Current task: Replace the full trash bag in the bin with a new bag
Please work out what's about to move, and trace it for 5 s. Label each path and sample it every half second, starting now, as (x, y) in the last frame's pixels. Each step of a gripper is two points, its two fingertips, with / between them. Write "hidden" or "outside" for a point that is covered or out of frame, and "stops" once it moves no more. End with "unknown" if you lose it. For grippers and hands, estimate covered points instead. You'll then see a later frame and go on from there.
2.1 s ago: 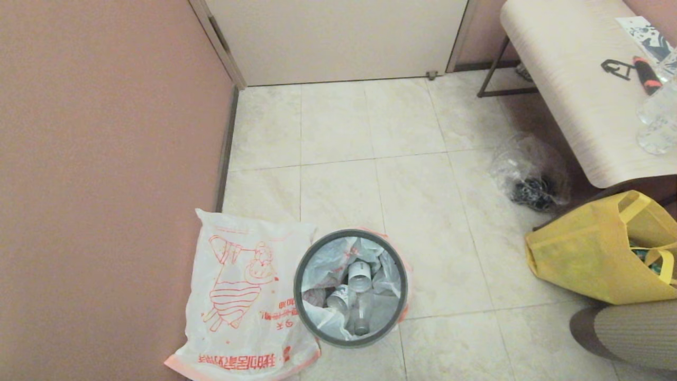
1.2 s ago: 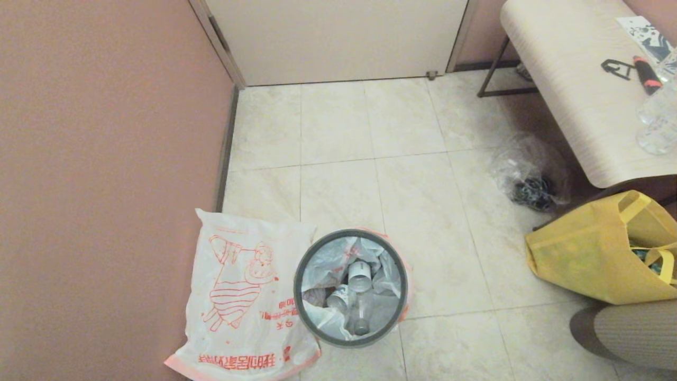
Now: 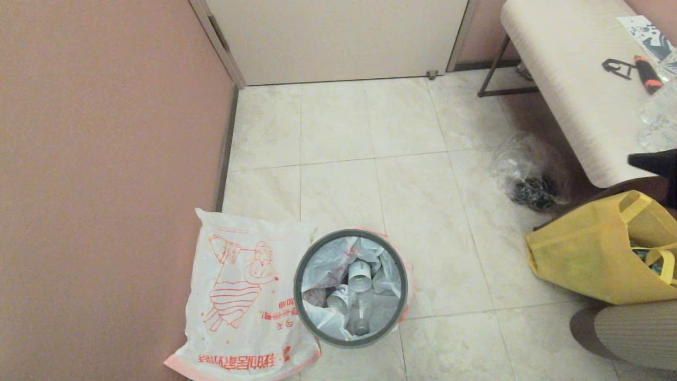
gray bin rim ring: (350, 288) (350, 288) (350, 288) (350, 288) (350, 288) (348, 290) (346, 291) (352, 292) (363, 292) (433, 282) (502, 272)
filled white trash bag: (351, 287) (351, 287) (351, 287) (351, 287) (351, 287) (358, 285) (364, 283) (369, 282) stops
black trash bin: (350, 286) (350, 286) (350, 286) (350, 286) (350, 286) (357, 284) (364, 283) (369, 282) stops
robot's right gripper: (634, 155)/(635, 155) (497, 224)/(498, 224) (435, 262)/(435, 262) (405, 272)/(416, 268) (389, 272)/(417, 261) (401, 267)/(402, 266) (401, 260)/(402, 260) (398, 259)/(400, 258) (426, 261)/(427, 261) (519, 261)/(521, 260) (564, 261)/(565, 261)

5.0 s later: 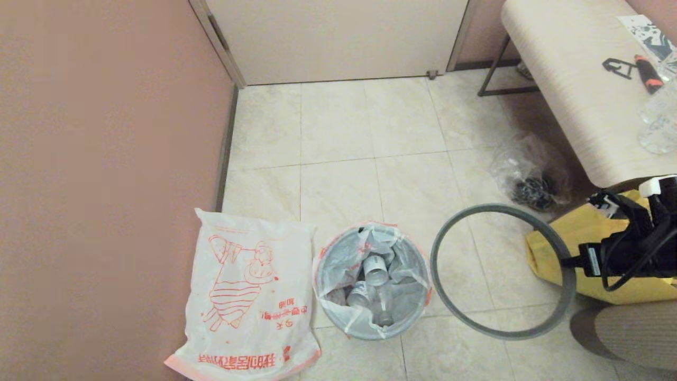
gray bin rim ring: (502, 272) (495, 281) (480, 291) (455, 302) stops
robot's right gripper: (564, 261)/(565, 261) (549, 268)/(550, 268) (531, 282)/(532, 282) (508, 292)/(524, 290) (496, 284)/(523, 283) (494, 293)/(510, 297) (481, 304)/(482, 305) (475, 307)/(476, 308) (475, 306)/(476, 306) (464, 295)/(465, 296) (465, 317)/(477, 321)

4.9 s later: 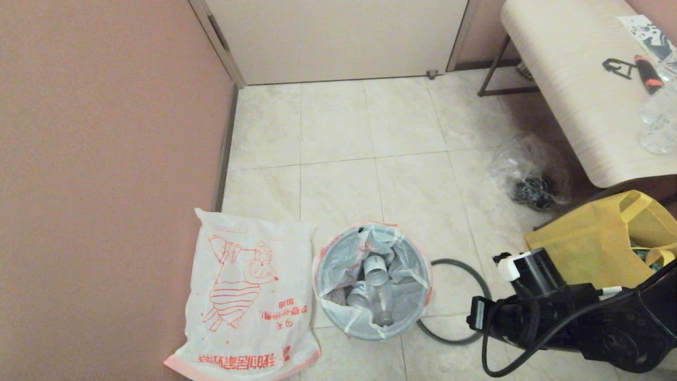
robot's right gripper: (470, 318)/(473, 319) (447, 310)/(474, 321) (430, 300)/(465, 312) (428, 290)/(464, 303) (423, 287)/(459, 297) (429, 286)/(467, 293) (429, 286)/(467, 291) (431, 288)/(470, 293) (432, 298)/(475, 303) (437, 301)/(481, 306) (422, 295)/(462, 300)

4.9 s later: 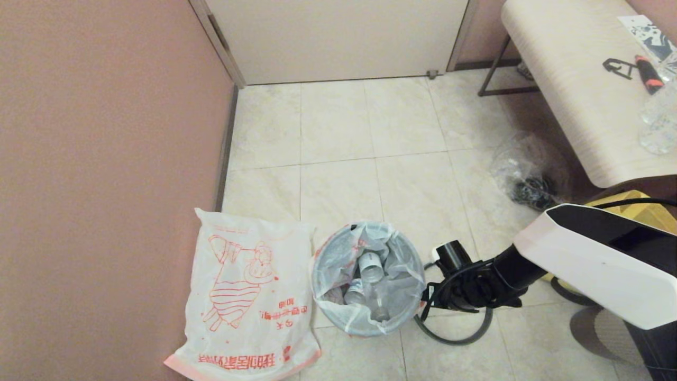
robot's right gripper: (424, 296)/(464, 301) (422, 292)/(461, 297) (426, 296)/(464, 299) (414, 292)/(450, 296) (414, 305)/(449, 305) (416, 301)/(452, 301) (424, 304)/(445, 304) (433, 305)/(434, 305) stops

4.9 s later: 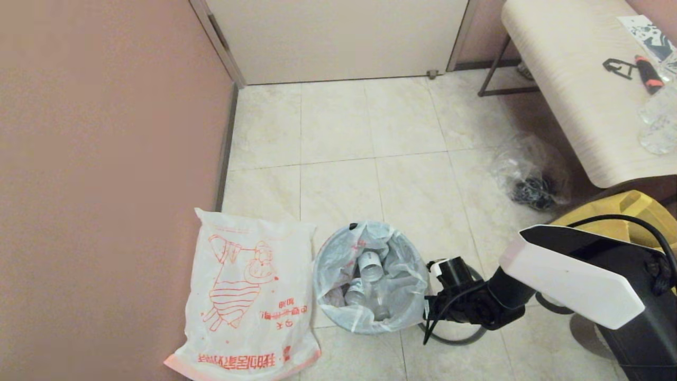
filled white trash bag: (371, 277) (371, 277) (371, 277) (372, 279) (374, 283) (375, 286) (377, 280) (379, 273) (383, 266) stops
black trash bin: (371, 277) (371, 277) (371, 277) (372, 279) (374, 282) (375, 285) (376, 280) (377, 272) (380, 266) stops
robot's left gripper: outside (89, 288)/(91, 289) (273, 256)/(285, 265) (307, 259)/(335, 273) (312, 269)/(329, 278) (321, 276)/(325, 278) (323, 273)/(328, 275) (321, 263)/(326, 265) (316, 252)/(321, 254) (317, 249)/(323, 251) (324, 253)/(329, 255)
robot's right gripper: (433, 307)/(434, 307) (431, 308)/(431, 308) (433, 307)/(434, 307) (433, 307)/(434, 307) (433, 307)/(434, 307) (434, 307)/(434, 307) (440, 296)/(441, 296) (447, 288)/(448, 288) (452, 287)/(453, 287) (454, 272)/(455, 272) (446, 262)/(447, 262)

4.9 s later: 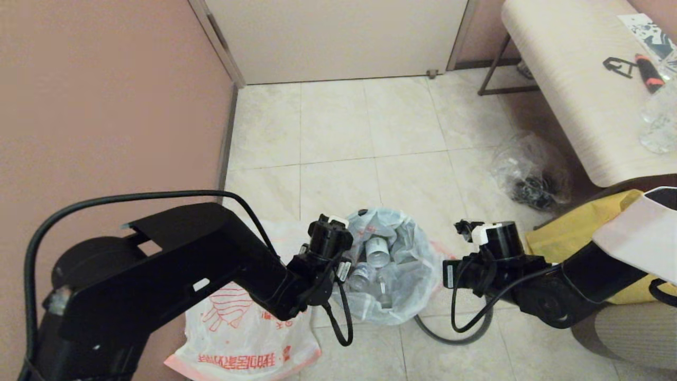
filled white trash bag: (388, 266) (386, 264) (383, 263) (383, 259) (383, 256) (381, 254) (380, 249) (387, 231) (462, 169) (538, 108) (510, 166)
robot's left gripper: (323, 252)/(328, 254) (325, 252)/(330, 254) (327, 257)/(333, 260) (327, 255)/(333, 257) (324, 247)/(330, 250) (318, 240)/(338, 246) (298, 238)/(320, 243) (281, 293)/(282, 293) (289, 313)/(290, 314) stops
robot's right gripper: (449, 265)/(449, 265) (438, 255)/(439, 255) (429, 240)/(430, 240) (427, 222)/(428, 222) (429, 207)/(429, 207) (430, 213)/(431, 213) (429, 209)/(430, 209) (453, 126)/(455, 126) outside outside (560, 88)/(561, 88)

